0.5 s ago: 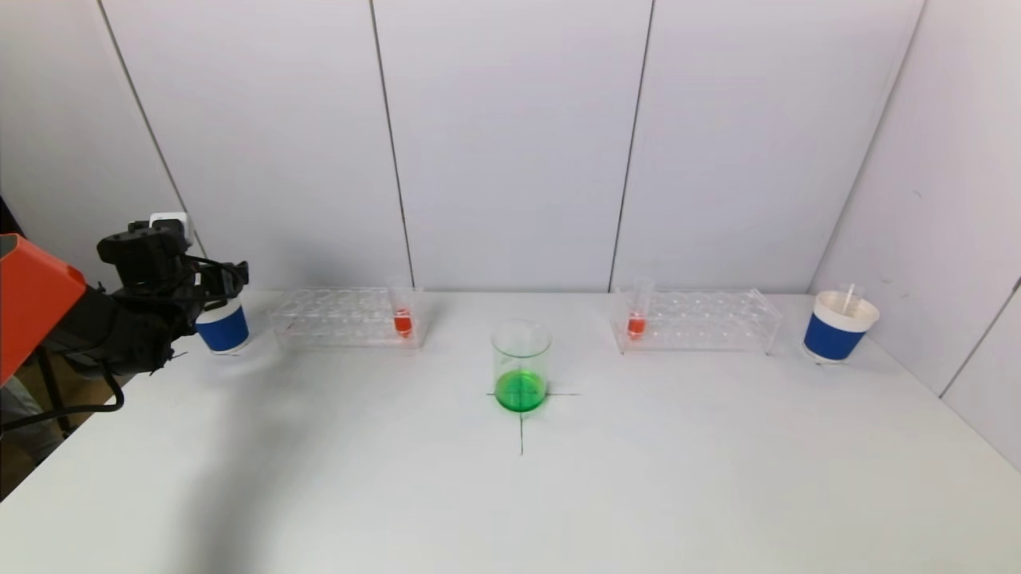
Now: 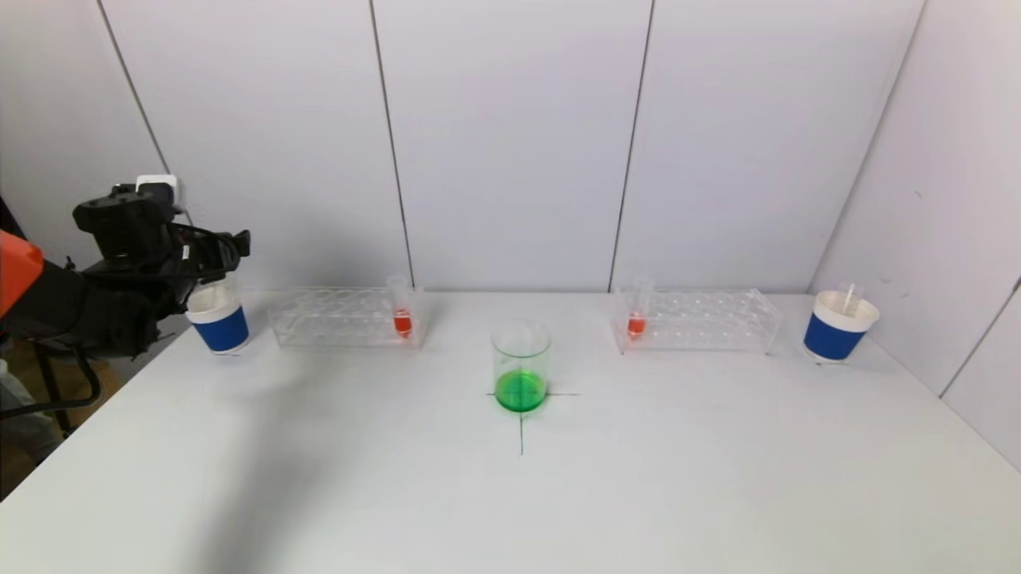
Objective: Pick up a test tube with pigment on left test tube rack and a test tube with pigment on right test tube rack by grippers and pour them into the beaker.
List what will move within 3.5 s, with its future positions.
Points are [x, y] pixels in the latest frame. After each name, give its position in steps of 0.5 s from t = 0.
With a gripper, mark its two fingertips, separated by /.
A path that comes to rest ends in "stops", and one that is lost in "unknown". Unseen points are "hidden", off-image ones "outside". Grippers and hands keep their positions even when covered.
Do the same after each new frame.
robot's left gripper: [164, 233]/[237, 226] [151, 181]/[239, 178] [92, 197]/[203, 196] [29, 342]/[153, 348] outside/[62, 482] outside outside outside

